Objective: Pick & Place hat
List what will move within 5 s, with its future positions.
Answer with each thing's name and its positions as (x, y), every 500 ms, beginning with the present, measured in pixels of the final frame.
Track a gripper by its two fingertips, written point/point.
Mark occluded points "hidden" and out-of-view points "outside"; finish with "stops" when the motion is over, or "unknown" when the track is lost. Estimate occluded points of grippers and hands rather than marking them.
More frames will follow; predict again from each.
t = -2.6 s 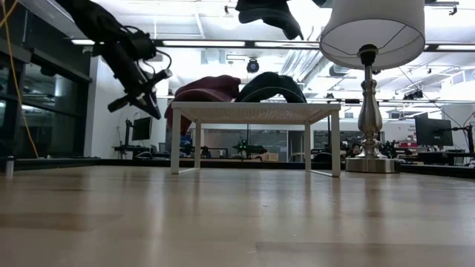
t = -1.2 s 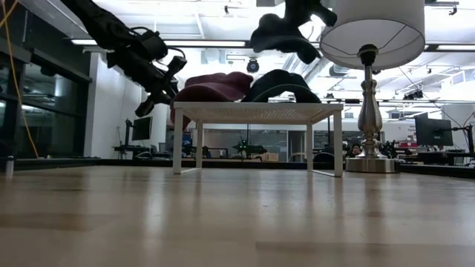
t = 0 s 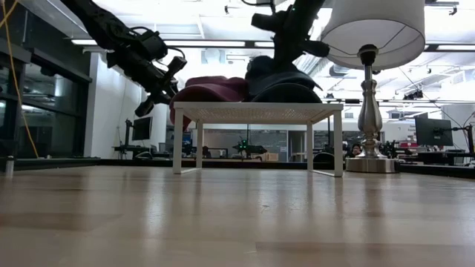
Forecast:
robot's left gripper: (188, 110)/(188, 110) (196, 94)/(196, 94) (192, 103)/(192, 103) (191, 103)/(191, 103) (191, 104)/(191, 104) (191, 104)/(191, 104) (189, 105)/(195, 99) (186, 101)/(194, 92) (177, 108)/(186, 100) (176, 108)/(184, 100) (171, 103)/(179, 97)
robot's right gripper: (274, 72)/(275, 72) (277, 81)/(278, 82) (277, 82)/(278, 82) (274, 60)/(282, 64) (274, 41)/(284, 49) (258, 25)/(266, 34) stops

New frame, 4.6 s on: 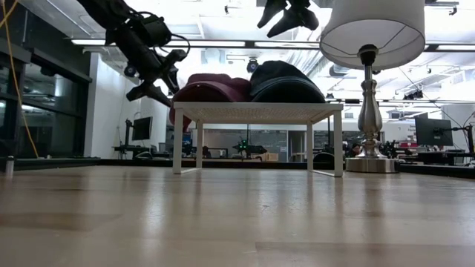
robot's left gripper: (174, 108)/(182, 101) (171, 102)/(179, 95) (170, 99)/(178, 92) (165, 83)/(172, 75) (157, 58)/(162, 50) (156, 47)/(159, 37) (150, 43)/(152, 31) (143, 60)/(144, 47) (140, 84)/(142, 71) (144, 92)/(145, 78) (141, 106)/(141, 93)
robot's right gripper: (259, 26)/(268, 35) (259, 27)/(268, 35) (259, 26)/(268, 35) (260, 27)/(269, 36) (272, 30)/(280, 38) (293, 2)/(298, 15) (326, 2)/(328, 20) (335, 23)/(336, 42) (342, 47)/(343, 66) (344, 64)/(345, 82) (342, 66)/(343, 81)

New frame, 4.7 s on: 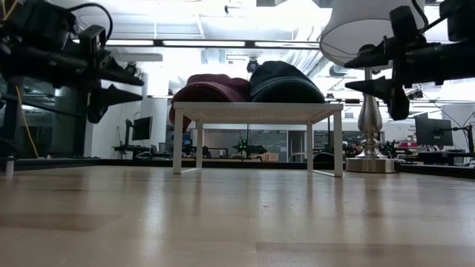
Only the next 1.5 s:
robot's left gripper: (144, 97)/(145, 84) (137, 118)/(139, 105) (139, 115)/(140, 105) (136, 121)/(137, 111)
robot's right gripper: (342, 65)/(344, 82) (342, 71)/(343, 82) (349, 101)/(347, 106) (350, 104)/(348, 109)

